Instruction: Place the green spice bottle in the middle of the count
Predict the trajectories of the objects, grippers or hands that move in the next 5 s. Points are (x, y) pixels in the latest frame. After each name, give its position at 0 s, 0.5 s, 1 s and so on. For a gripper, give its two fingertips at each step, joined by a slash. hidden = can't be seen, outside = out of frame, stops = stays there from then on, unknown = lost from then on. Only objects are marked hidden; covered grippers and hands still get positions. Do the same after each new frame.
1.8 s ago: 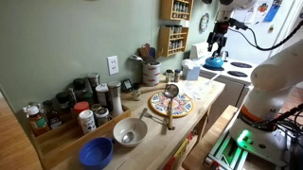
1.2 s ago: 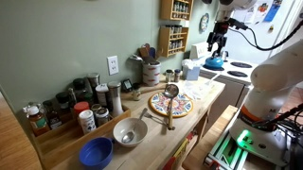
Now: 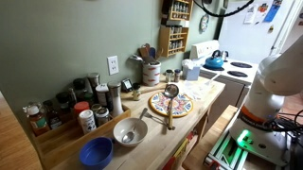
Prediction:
gripper: (167, 20)/(165, 24) (132, 25)/(133, 31) (130, 24)/(131, 30) (116, 27)/(115, 34) (102, 46)/(97, 54) (103, 61)/(93, 68) (98, 67)/(86, 75) (95, 72)/(85, 83) (94, 79)/(83, 89) (93, 80)/(83, 90) (95, 81)/(85, 92)

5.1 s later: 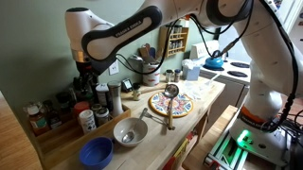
green-capped spice bottle: (91, 102) (91, 102) (91, 102) (91, 102) (91, 102) (91, 102) (91, 102) (91, 102) (89, 93) (86, 82) (90, 74)
gripper: (95, 82)/(85, 92) (92, 84)/(81, 94) (92, 87)/(79, 96) (94, 88)/(80, 96) (94, 87)/(80, 96) (94, 89)/(80, 98) (93, 93)/(84, 99) (92, 94)/(86, 99) (91, 85)/(84, 89) (86, 69)/(79, 73) (90, 61)/(84, 65)

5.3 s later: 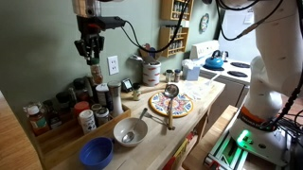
green-capped spice bottle: (96, 71) (109, 73) (122, 77) (129, 81) (133, 81) (140, 85) (147, 89) (148, 87) (148, 88) (148, 90) (147, 90)
gripper: (97, 60)/(90, 63) (112, 60)/(106, 63) (123, 68)/(116, 71) (133, 71)/(127, 74) (135, 71)/(128, 74) (142, 76)/(136, 79) (149, 82)/(144, 83) (152, 80)/(146, 81) (151, 81)/(145, 82) (150, 83)/(145, 84) (151, 81)/(142, 84)

